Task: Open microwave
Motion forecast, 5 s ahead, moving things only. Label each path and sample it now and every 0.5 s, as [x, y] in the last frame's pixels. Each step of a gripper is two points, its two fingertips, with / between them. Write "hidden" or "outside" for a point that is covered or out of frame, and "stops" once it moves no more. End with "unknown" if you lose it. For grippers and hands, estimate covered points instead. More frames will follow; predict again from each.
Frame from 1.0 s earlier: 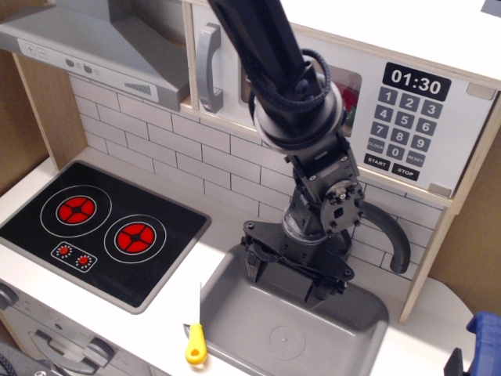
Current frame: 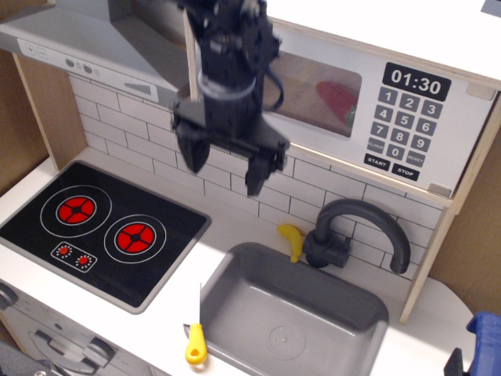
white microwave door: [330, 100] [330, 100] [330, 100] [330, 100] [330, 100] [328, 104] [321, 113] [321, 113] [321, 113] [319, 116] [318, 118]
black robot gripper: [195, 172]/[253, 195] [141, 116]/[196, 136] [114, 88]/[166, 100] [147, 81]/[198, 93] [169, 73]/[211, 85] [183, 85]/[206, 94] [153, 108]/[179, 119] [116, 100]/[158, 108] [79, 92]/[136, 96] [102, 91]/[159, 96] [125, 91]/[182, 96]

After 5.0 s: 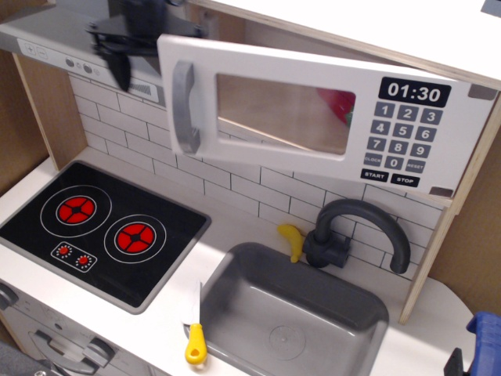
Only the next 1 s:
white microwave door: [318, 118] [315, 165] [352, 235]
black robot gripper: [125, 91]/[182, 96] [172, 154]/[233, 171] [240, 233]/[299, 254]

